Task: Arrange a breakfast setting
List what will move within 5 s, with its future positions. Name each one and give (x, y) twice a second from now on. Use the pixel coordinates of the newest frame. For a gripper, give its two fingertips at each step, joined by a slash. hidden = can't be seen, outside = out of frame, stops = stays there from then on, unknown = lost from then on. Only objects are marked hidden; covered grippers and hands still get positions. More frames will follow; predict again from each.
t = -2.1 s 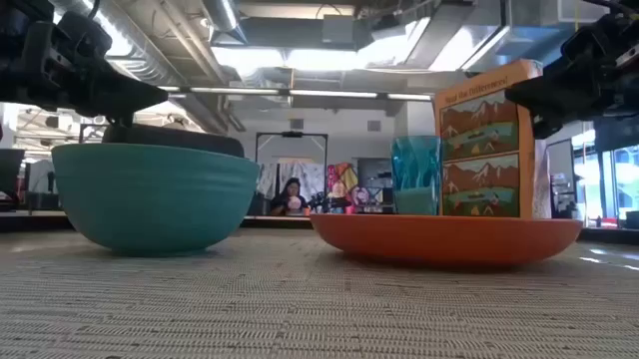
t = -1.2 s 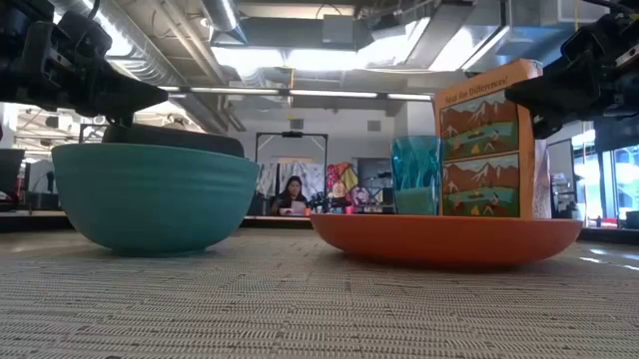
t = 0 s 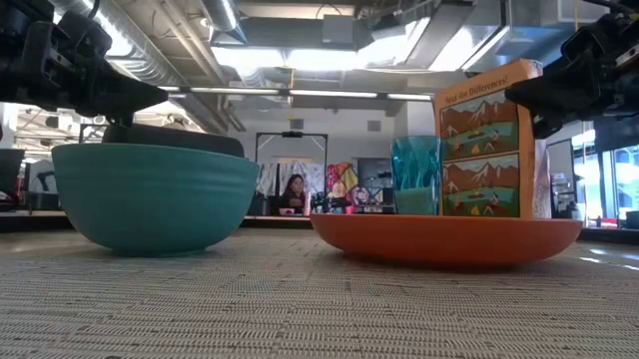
robot's left gripper: (166, 98)/(166, 98) (166, 98)/(166, 98) (167, 91)/(167, 91) (162, 6)/(162, 6) outside outside (316, 32)/(320, 25) (313, 47)/(321, 32) (308, 56)/(314, 43) (305, 60)/(312, 48) (302, 66)/(308, 55)
robot's right gripper: (512, 92)/(509, 95) (493, 100)/(492, 106) (492, 82)/(491, 88) outside outside outside outside/(492, 14) (464, 32)/(481, 40) (466, 49)/(485, 55) (480, 82)/(499, 86) (485, 101)/(488, 102)

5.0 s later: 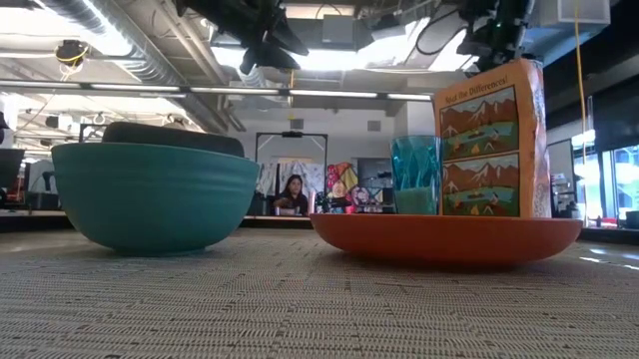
orange cereal box: (491, 148) (499, 123) (454, 66) (409, 10) (368, 10) (326, 10) (308, 12) (304, 14) (271, 17) (229, 20) (188, 23)
robot's left gripper: (302, 66)/(308, 55) (301, 67)/(308, 56) (308, 57)/(314, 46) (314, 13)/(319, 2) outside outside outside outside outside outside outside
robot's right gripper: (485, 101)/(488, 102) (488, 57)/(488, 57) outside outside outside outside outside outside outside outside outside

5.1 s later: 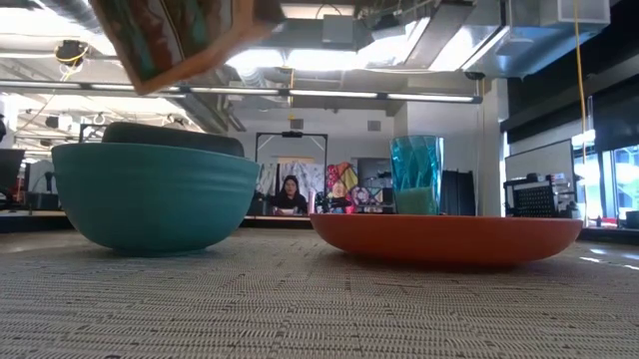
orange cereal box: (180, 24) (180, 37) (181, 51) (180, 59) (175, 60) (178, 59) (183, 58) (187, 54) (189, 49) (188, 45) (187, 41)
brown cereal pieces: hidden hidden (196, 123) (190, 132) (188, 138) (191, 135) (197, 136) (202, 132) (208, 121) (221, 103) (233, 85)
robot's left gripper: outside outside/(131, 2) (156, 6)/(135, 12) (162, 4)/(141, 11) (163, 4)/(142, 11) outside/(142, 6) outside/(143, 6) outside/(140, 5) outside/(137, 4) outside/(132, 1) outside

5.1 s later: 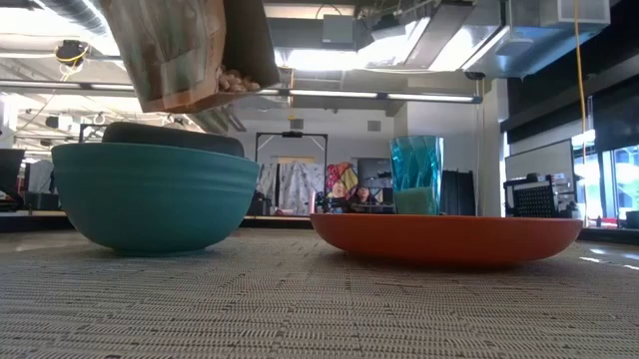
orange cereal box: (187, 40) (187, 39) (187, 38) (203, 35) (245, 28) (287, 21) (320, 12) (342, 3) (348, 5) (356, 8) (366, 11)
brown cereal pieces: (236, 82) (250, 70) (264, 59) (273, 52) hidden hidden hidden hidden hidden hidden hidden
robot's left gripper: outside outside outside outside outside outside outside outside outside outside (326, 2)/outside

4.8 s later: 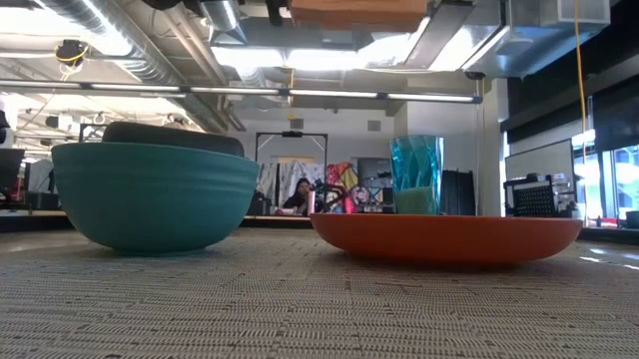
orange cereal box: (359, 10) (375, 12) (401, 15) (469, 57) (489, 124) (495, 145) (505, 144) (534, 138) stops
robot's left gripper: outside outside (309, 15)/outside (307, 23)/outside (307, 29)/outside (312, 23)/outside (315, 19)/outside (315, 19)/outside (315, 19)/outside (315, 19)/outside (281, 22)/outside
robot's right gripper: outside outside outside (473, 25)/(473, 25) (493, 119)/(493, 119) (497, 131)/(501, 132) (485, 91)/(503, 95) (495, 49)/(513, 54) (494, 58)/(511, 62) (489, 26)/(506, 34) outside

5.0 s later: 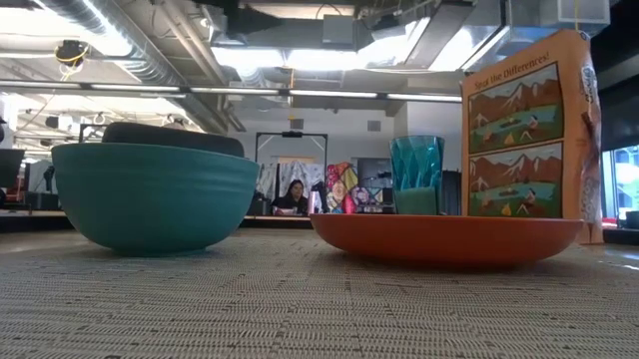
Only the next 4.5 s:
bagel half: (175, 138) (175, 138) (175, 138) (175, 138) (175, 138) (186, 110) (206, 64) (291, 14) (379, 109) (388, 176)
robot's left gripper: (281, 22)/outside (192, 80)/(211, 75) (174, 115)/(190, 112) (171, 124)/(180, 123) (175, 136)/(181, 134) (175, 133)/(178, 132) (201, 53)/(203, 50) (282, 13)/(282, 6) (365, 96)/(366, 89) (378, 174)/(379, 168)

